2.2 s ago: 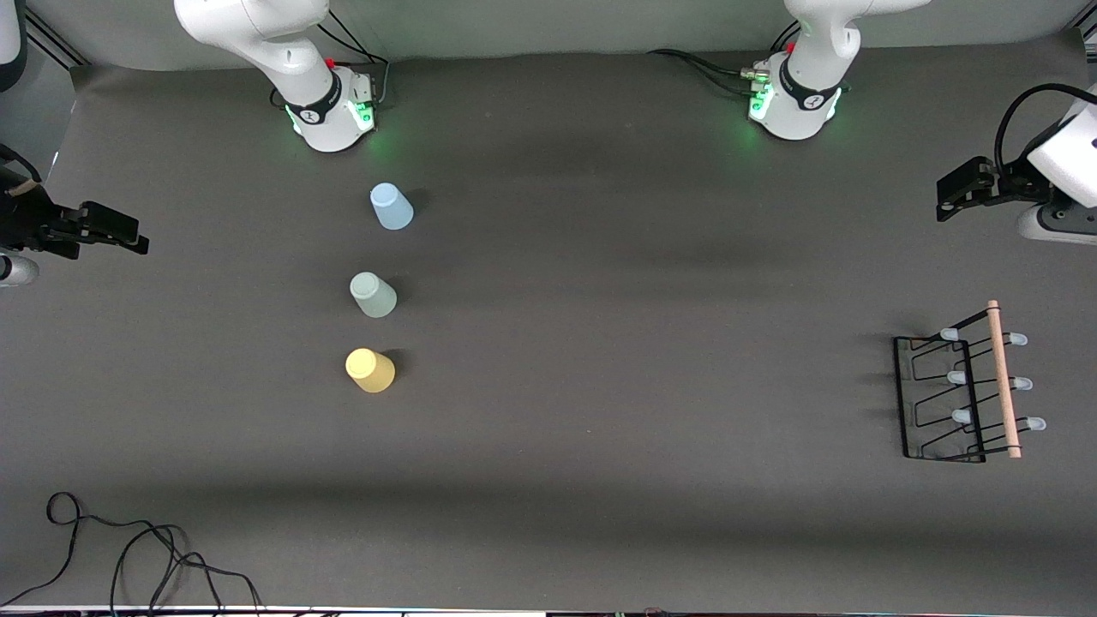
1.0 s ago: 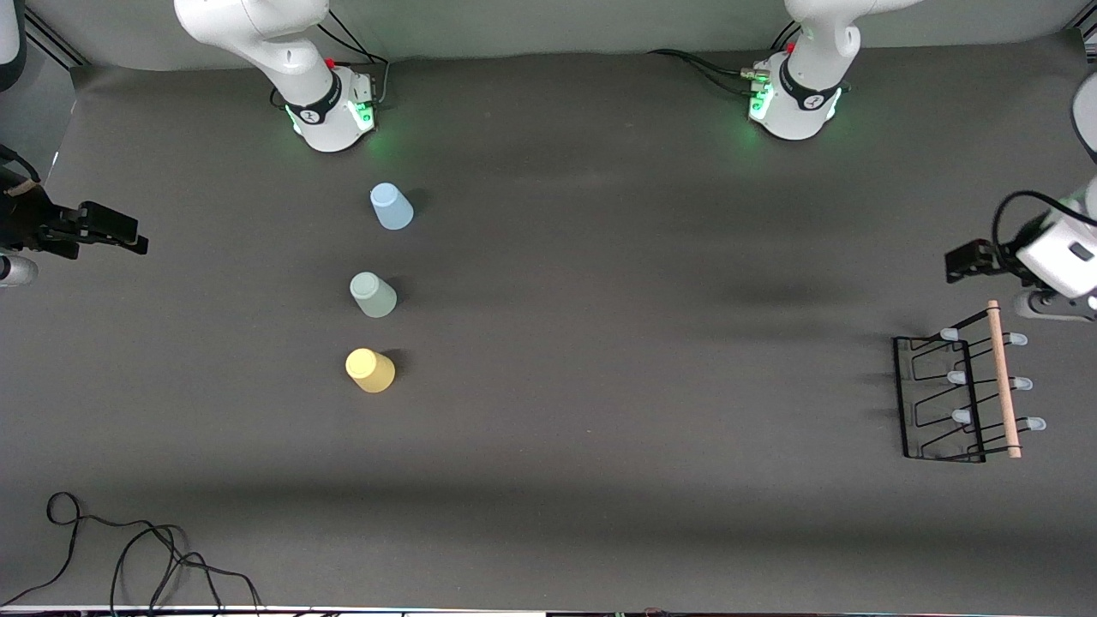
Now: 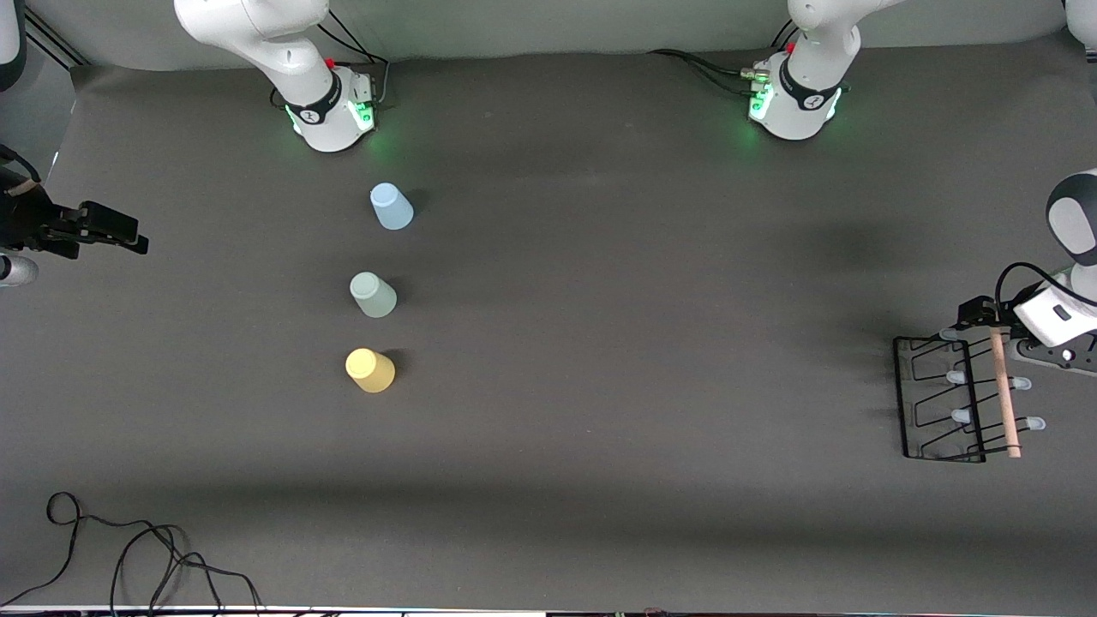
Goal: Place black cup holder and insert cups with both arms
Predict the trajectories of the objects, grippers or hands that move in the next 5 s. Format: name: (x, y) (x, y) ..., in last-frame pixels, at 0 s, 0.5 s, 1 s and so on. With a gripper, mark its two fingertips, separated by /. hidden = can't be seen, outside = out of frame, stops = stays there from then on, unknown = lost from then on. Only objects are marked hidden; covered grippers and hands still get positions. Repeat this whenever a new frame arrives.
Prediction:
black wire cup holder with wooden handle: (965, 389) (960, 387) (959, 360) (894, 353) (804, 346) (674, 334) (560, 317) (495, 303) (488, 302) (481, 291) (473, 283)
robot's left gripper: (964, 325)/(1013, 335) (982, 329)/(991, 331) (997, 318)/(1003, 319) (934, 319)/(939, 319) (833, 309)/(838, 309) (662, 307)/(667, 306) (545, 279)/(549, 278) (481, 269)/(486, 268) (474, 269)/(479, 268) (461, 256)/(485, 253) (483, 266)/(509, 261)

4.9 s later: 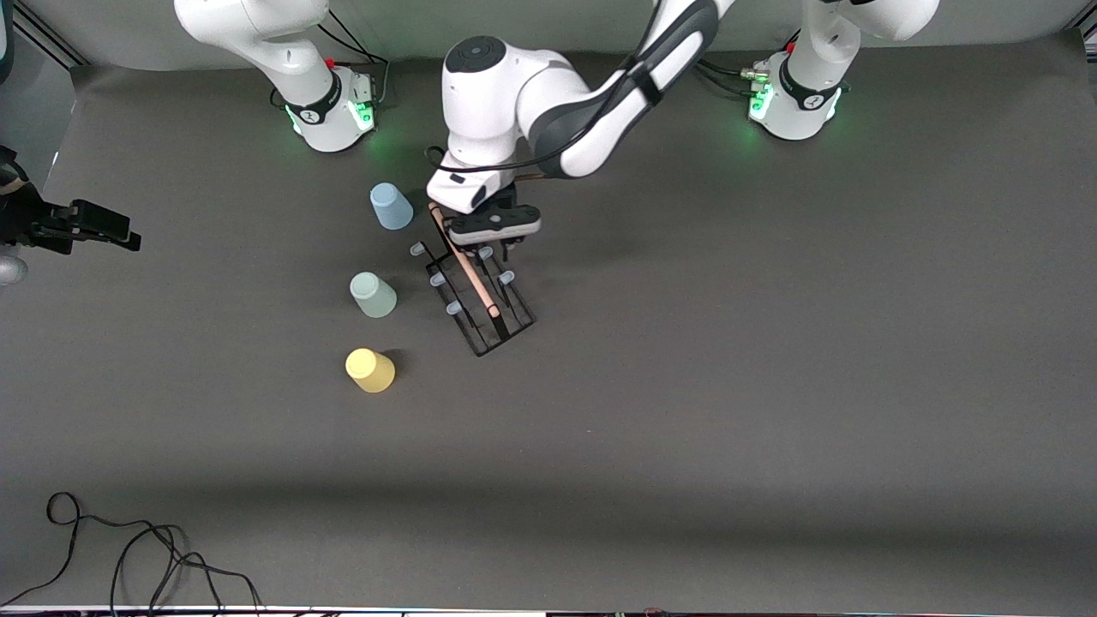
pale green cup: (372, 295) (372, 295) (372, 295) (372, 295) (372, 295) (375, 295) (380, 293) (377, 287) (362, 253) (391, 242) (409, 250)
robot's left gripper: (477, 263)/(503, 258) (602, 285)/(650, 274) (780, 296)/(839, 287) (943, 259)/(1013, 254) (956, 256)/(1037, 254) (979, 241)/(1063, 236) (998, 232)/(1084, 232) (976, 231)/(1059, 235) (970, 240)/(1051, 244) (962, 251)/(1042, 255) (967, 251)/(1047, 255)
robot's right gripper: (73, 247)/(136, 244) (78, 244)/(141, 242) (136, 236)/(195, 238) (254, 260)/(303, 266) (319, 277)/(360, 284) (354, 292)/(393, 299) (363, 297)/(391, 302) (359, 288)/(388, 293) (340, 251)/(368, 258) (369, 240)/(396, 251) (398, 251)/(425, 262)

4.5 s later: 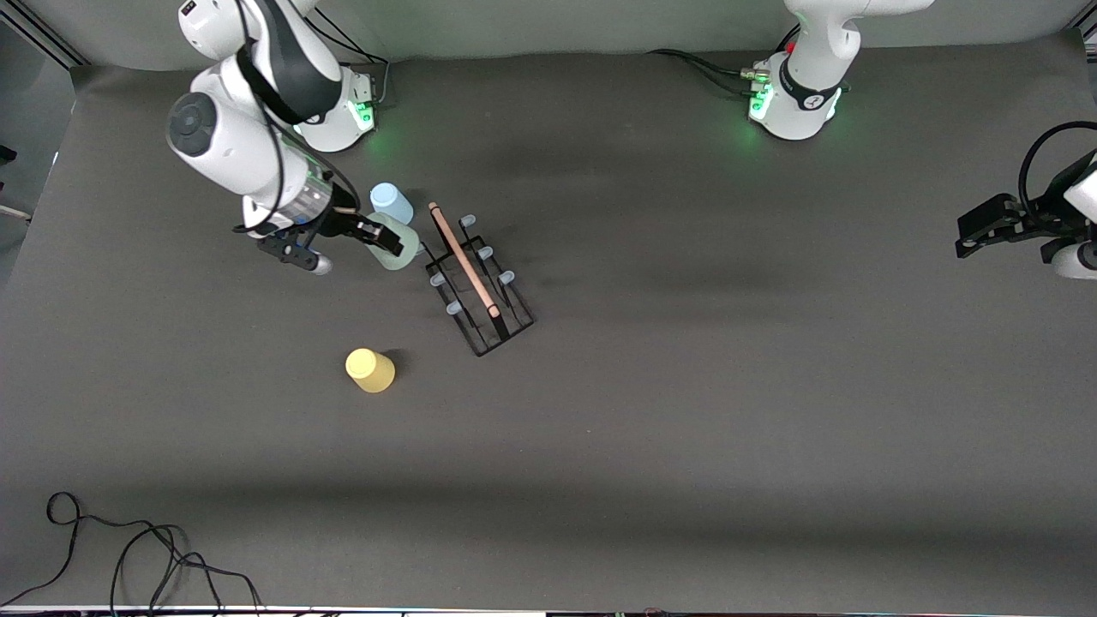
pale green cup: (393, 242) (410, 250) (421, 258) (423, 262) stops
yellow cup: (370, 370) (370, 370) (370, 370) (370, 370) (370, 370) (370, 370) (372, 370) (373, 370) (393, 358) (424, 340) (454, 322)
robot's right gripper: (371, 240)/(398, 251) (398, 251)/(426, 262) (395, 250)/(431, 265) (369, 264)/(409, 278) (304, 336)/(348, 347) (329, 367)/(372, 377) (341, 360)/(382, 368) (350, 364)/(379, 370) (367, 339)/(396, 349) (433, 297)/(463, 310) (433, 296)/(467, 310)

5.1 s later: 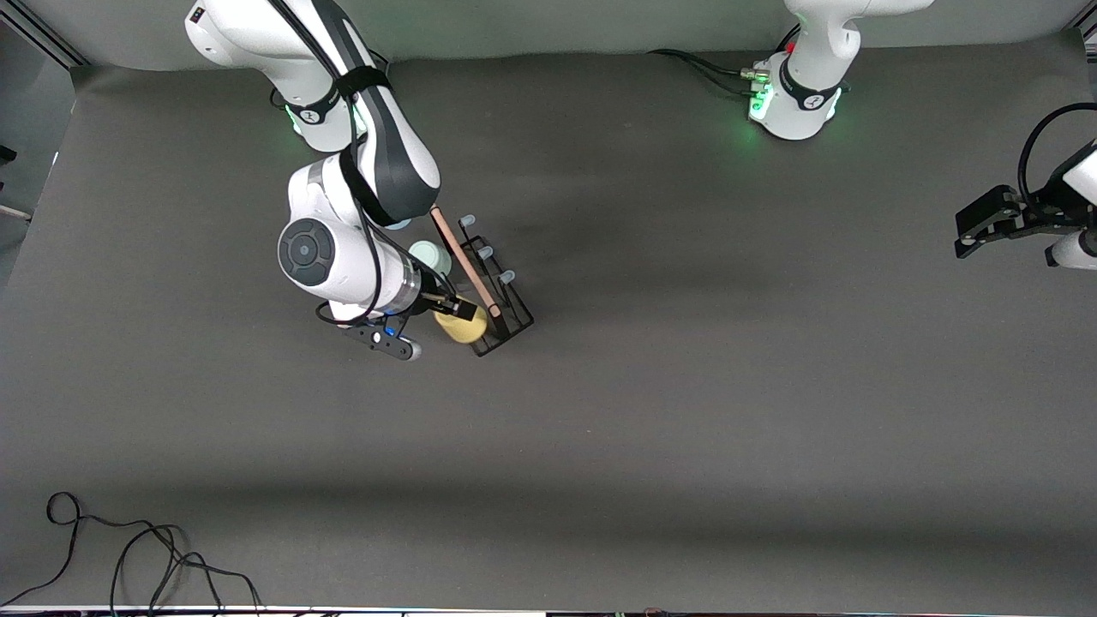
robot's right gripper: (429, 296)/(468, 311) (331, 273)/(382, 291) (209, 239)/(266, 258) (142, 248)/(208, 258) (126, 259)/(193, 265) (100, 262)/(168, 261) (110, 256)/(177, 254) stops

